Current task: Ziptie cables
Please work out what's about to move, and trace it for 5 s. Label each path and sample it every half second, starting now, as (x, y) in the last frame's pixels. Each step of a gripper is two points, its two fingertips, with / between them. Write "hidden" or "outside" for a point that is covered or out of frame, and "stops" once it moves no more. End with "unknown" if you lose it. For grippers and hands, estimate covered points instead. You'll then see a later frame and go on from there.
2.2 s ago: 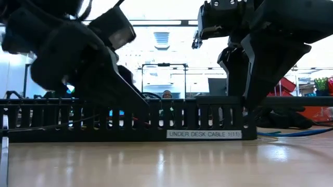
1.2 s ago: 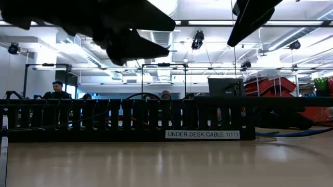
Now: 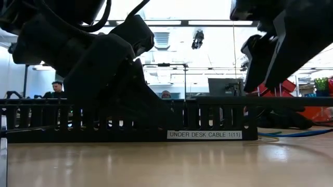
left gripper: (182, 127)/(170, 121) (178, 132)/(168, 124) (175, 136)/(167, 127) (174, 136)/(167, 128) (173, 136)/(166, 128) (171, 136)/(165, 128) (165, 137)/(160, 128) (165, 138)/(160, 128) (166, 137)/(161, 128) (168, 136)/(163, 128) (171, 136)/(165, 128)
right gripper: (268, 88)/(247, 92) (256, 97)/(237, 99) (244, 105)/(227, 104) (234, 107)/(220, 106) (223, 109)/(212, 107) (221, 109)/(212, 107) (216, 109)/(207, 107) (215, 109)/(207, 106) (215, 109)/(207, 107) (204, 54)/(204, 54) (198, 68)/(201, 68)

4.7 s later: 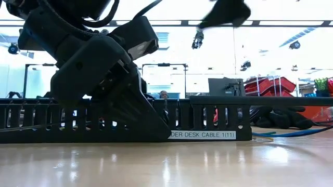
long black duct cover: (261, 101) (262, 101) (260, 101) (258, 100) (254, 100) (251, 99) (250, 99) (244, 99) (239, 99) stops
left gripper: (170, 136)/(164, 128) (171, 136)/(165, 128) (171, 136)/(165, 128) (170, 136)/(164, 128) (167, 136)/(162, 128) (166, 137)/(161, 128) (169, 136)/(163, 127) (167, 137)/(162, 128) (166, 137)/(161, 128) (120, 136)/(132, 126) (96, 138)/(113, 127)
right gripper: (199, 27)/(202, 27) (198, 95)/(200, 96) (194, 102)/(196, 101) (195, 106)/(195, 104) (189, 108)/(190, 105) (183, 108)/(185, 105) (182, 107)/(184, 105) (170, 107)/(174, 105) (161, 108)/(165, 105) stops

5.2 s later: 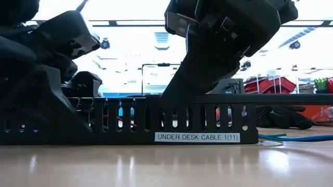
long black duct cover: (239, 99) (238, 99) (238, 99) (237, 98) (236, 97) (231, 99) (229, 97) (227, 97) (224, 98) stops
left gripper: (93, 140)/(108, 128) (91, 140)/(106, 128) (91, 139)/(105, 128) (90, 138)/(105, 127) (91, 138)/(106, 127) (86, 138)/(102, 127) (87, 138)/(102, 127) (87, 137)/(103, 127) (87, 138)/(103, 127) stops
right gripper: (162, 108)/(166, 105) (161, 108)/(165, 105) (159, 107)/(164, 104) (157, 107)/(163, 104) (155, 106)/(161, 103) (144, 106)/(151, 104) (142, 105)/(149, 103) (138, 105)/(146, 103) (131, 106)/(140, 104) (127, 106)/(137, 104) (123, 106)/(135, 104)

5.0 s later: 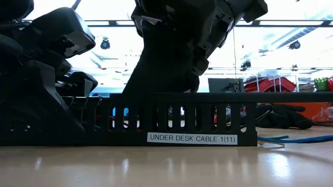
black slotted cable duct: (127, 122) (128, 121) (129, 121) (130, 120) (131, 120) (132, 120) (133, 120) stops
long black duct cover: (221, 98) (219, 98) (217, 98) (214, 98) (207, 98) stops
bundle of coloured cables: (170, 127) (171, 126) (172, 125) (173, 125) (174, 125) (175, 125) (176, 125) stops
left gripper: (84, 138)/(101, 127) (86, 137)/(103, 127) (88, 137)/(104, 127) (94, 136)/(106, 127) (96, 136)/(107, 127) (74, 133)/(96, 124) (52, 131)/(86, 122) (39, 121)/(78, 111) (27, 91)/(71, 85) (27, 76)/(75, 78) (39, 107)/(80, 105)
right gripper: (123, 106)/(135, 104) (119, 106)/(131, 104) (114, 106)/(126, 104) (107, 106)/(120, 104) (91, 106)/(108, 104) (90, 106)/(107, 104) stops

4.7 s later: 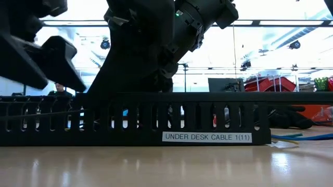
black slotted cable duct: (135, 121) (134, 121) (131, 121) stops
long black duct cover: (204, 98) (204, 98) (203, 98) (202, 97) (200, 97) (199, 97) (196, 98) (193, 97) (188, 97) stops
bundle of coloured cables: (178, 126) (177, 126) (175, 126) stops
left gripper: (46, 87)/(85, 91) (34, 121)/(76, 113) (35, 123)/(69, 116) (36, 125)/(64, 118) (36, 125)/(64, 118) (33, 125)/(63, 119) (28, 125)/(59, 119) stops
right gripper: (87, 106)/(105, 104) (87, 106)/(105, 104) (84, 107)/(102, 104) (81, 107)/(101, 104) (76, 106)/(100, 103) (71, 107)/(97, 104) (67, 107)/(91, 104) (60, 107)/(90, 104) (49, 106)/(87, 103) (47, 106)/(86, 103) (44, 106)/(81, 103)

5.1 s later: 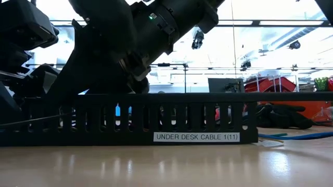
long black duct cover: (187, 98) (187, 99) (187, 99) (186, 99) (185, 99) (185, 99) (185, 99) (186, 99) (186, 99) (183, 96) (181, 94)
left gripper: (29, 125)/(60, 119) (32, 124)/(62, 118) (28, 99)/(67, 102) (15, 112)/(43, 110) (3, 125)/(20, 117) (0, 129)/(9, 122) (0, 130)/(8, 123) (0, 130)/(8, 123) (0, 130)/(8, 123) (0, 129)/(7, 122) (0, 128)/(5, 121)
right gripper: (44, 106)/(80, 103) (45, 96)/(82, 99) (38, 50)/(73, 72) (33, 52)/(73, 75) (27, 54)/(72, 77) (43, 86)/(78, 96) (46, 104)/(82, 103) (43, 106)/(80, 104) (45, 106)/(78, 104) (43, 105)/(74, 102) (38, 103)/(69, 100)

